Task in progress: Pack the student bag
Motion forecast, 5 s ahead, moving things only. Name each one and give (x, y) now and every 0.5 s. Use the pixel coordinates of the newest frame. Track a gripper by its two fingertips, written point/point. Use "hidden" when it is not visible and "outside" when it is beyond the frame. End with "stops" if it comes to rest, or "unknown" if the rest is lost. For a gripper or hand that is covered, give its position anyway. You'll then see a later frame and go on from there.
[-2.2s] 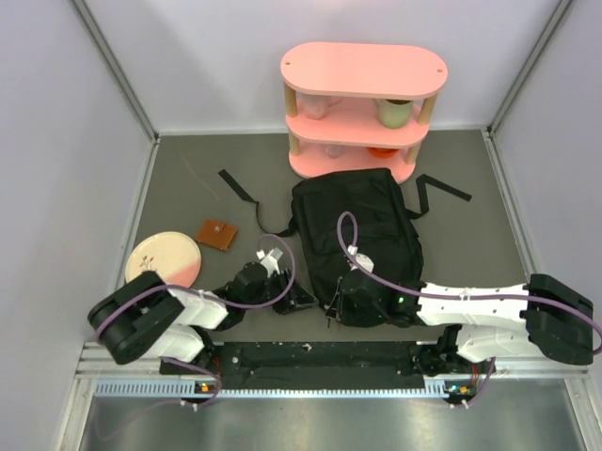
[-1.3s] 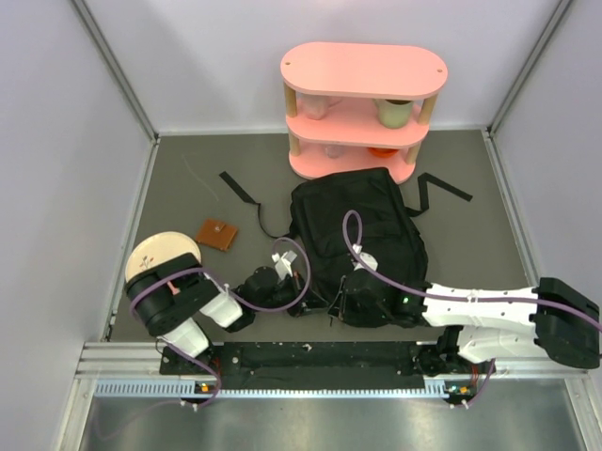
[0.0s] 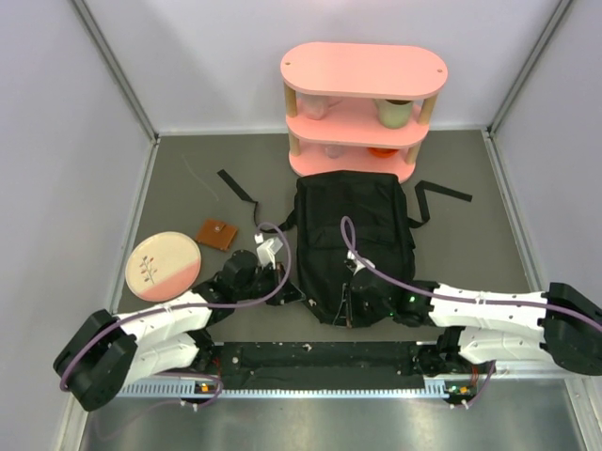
robot's left gripper: (305, 297)/(305, 297) (307, 300)/(310, 300) (311, 307)/(311, 307) (313, 309)/(313, 309) (313, 309)/(313, 309) (316, 313)/(316, 313) (318, 312)/(318, 312) (319, 311)/(319, 311) (319, 311)/(319, 311) (322, 309)/(322, 309) (314, 301)/(317, 303)
robot's right gripper: (335, 323)/(335, 323) (315, 319)/(329, 318) (316, 319)/(323, 319) (320, 314)/(320, 314) (324, 295)/(325, 295) (330, 292)/(331, 292) (334, 309)/(351, 302) (331, 322)/(340, 315) (341, 302)/(342, 302) (333, 302)/(333, 302) (336, 311)/(352, 303)

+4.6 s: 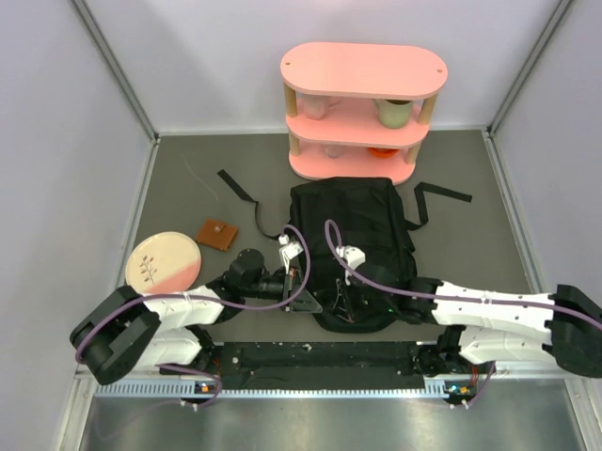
robot's left gripper: (322, 308)/(322, 308) (311, 299)/(315, 303) (281, 280)/(299, 280) (290, 288)/(306, 284) (304, 284)/(312, 281) (310, 281)/(312, 280) (313, 280)/(314, 280) (313, 277)/(314, 277) (308, 269)/(308, 269) (297, 260)/(299, 259) (288, 283)/(298, 278)
robot's right gripper: (333, 311)/(335, 310) (338, 304)/(356, 298) (317, 294)/(336, 291) (306, 304)/(317, 301) (306, 305)/(311, 304) (306, 306)/(311, 305) (312, 306)/(313, 306) (319, 313)/(319, 313) (324, 318)/(324, 318) stops

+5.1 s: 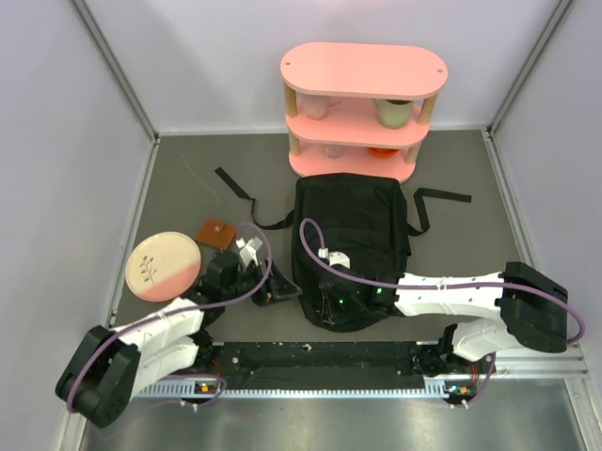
black backpack: (350, 248) (350, 248) (346, 247) (340, 245) (336, 244) (336, 245) (336, 245) (334, 245) (331, 243) stops
robot's left gripper: (290, 296)/(301, 290) (303, 297)/(304, 296) (294, 287)/(294, 287) (279, 280)/(279, 280) (272, 273)/(272, 273) (267, 288)/(278, 279) (278, 311)/(291, 299) (291, 303)/(293, 302) (278, 294)/(278, 294) (272, 295)/(272, 295) (273, 297)/(273, 297)
robot's right gripper: (323, 318)/(324, 318) (322, 317)/(322, 317) (320, 311)/(321, 311) (324, 318)/(325, 318) (339, 321)/(339, 321) (339, 321)/(340, 321) (338, 321)/(338, 321) (335, 319)/(335, 319) (350, 302)/(350, 302) (373, 292)/(373, 292) (390, 273)/(391, 273)

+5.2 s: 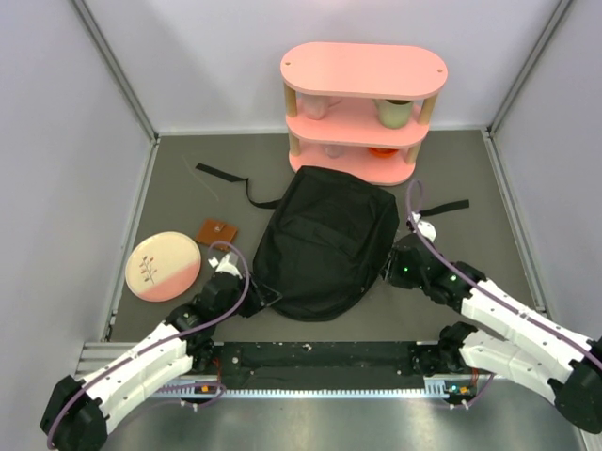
robot's left gripper: (272, 301)/(279, 296) (277, 303)/(289, 294) (280, 304)/(293, 295) (281, 304)/(293, 296) (281, 304)/(291, 297) (285, 303)/(285, 303) (283, 304)/(289, 300) (273, 301)/(290, 290) (288, 290)/(309, 285) (337, 298)/(351, 298) (349, 305)/(358, 305)
robot's right gripper: (381, 272)/(388, 273) (355, 287)/(371, 292) (350, 288)/(362, 298) (356, 291)/(360, 296) (360, 293)/(361, 293) (380, 265)/(380, 265) (381, 254)/(381, 254) (384, 268)/(384, 268) (383, 271)/(383, 272) (382, 281)/(382, 282) (382, 288)/(387, 293)

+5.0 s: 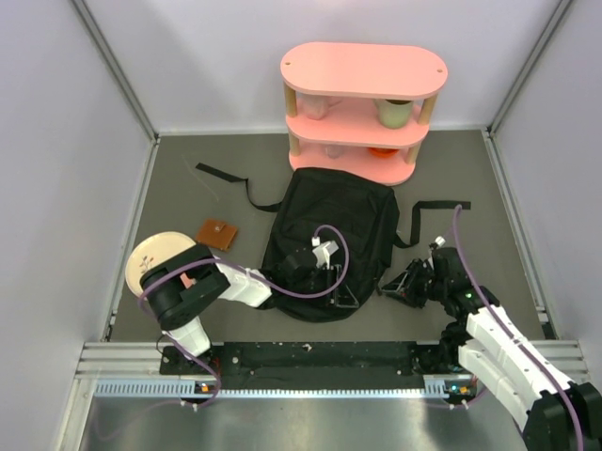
robot's right gripper: (382, 288)/(387, 293) (374, 282)/(382, 289) (368, 286)/(376, 291) (372, 285)/(374, 286) (371, 284)/(371, 285) (360, 286)/(360, 286) (359, 291)/(359, 292) (358, 305)/(360, 306) (361, 285)/(372, 293) (362, 289)/(371, 300) (361, 291)/(366, 300)

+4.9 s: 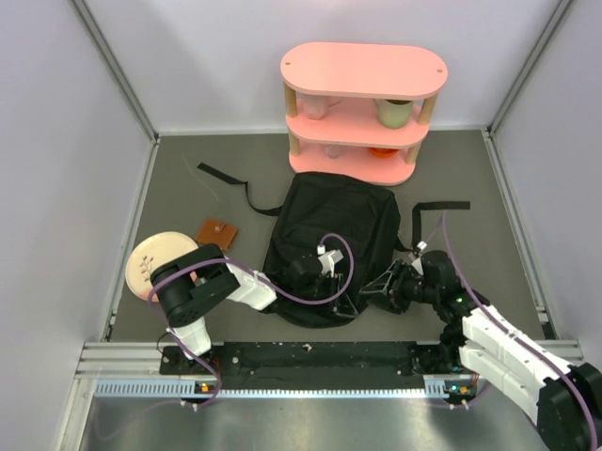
black backpack: (330, 248) (330, 248) (330, 248) (330, 248) (330, 248) (330, 245) (332, 246) (336, 248) (341, 251) (345, 253) (345, 254)
robot's left gripper: (352, 314)/(356, 313) (352, 314)/(356, 313) (352, 313)/(356, 313) (352, 313)/(356, 313) (351, 313)/(355, 313) (351, 309)/(357, 309) (317, 263)/(343, 268) (256, 259)/(288, 259) (259, 275)/(288, 272) (291, 284)/(306, 282) (300, 284)/(301, 284)
robot's right gripper: (361, 291)/(367, 300) (358, 289)/(362, 296) (360, 291)/(363, 296) (363, 291)/(363, 292) (374, 268)/(374, 268) (376, 256)/(377, 257) (379, 242)/(394, 256) (364, 284)/(375, 290) (386, 284)/(387, 285) (391, 276)/(406, 284) (389, 247)/(409, 257)

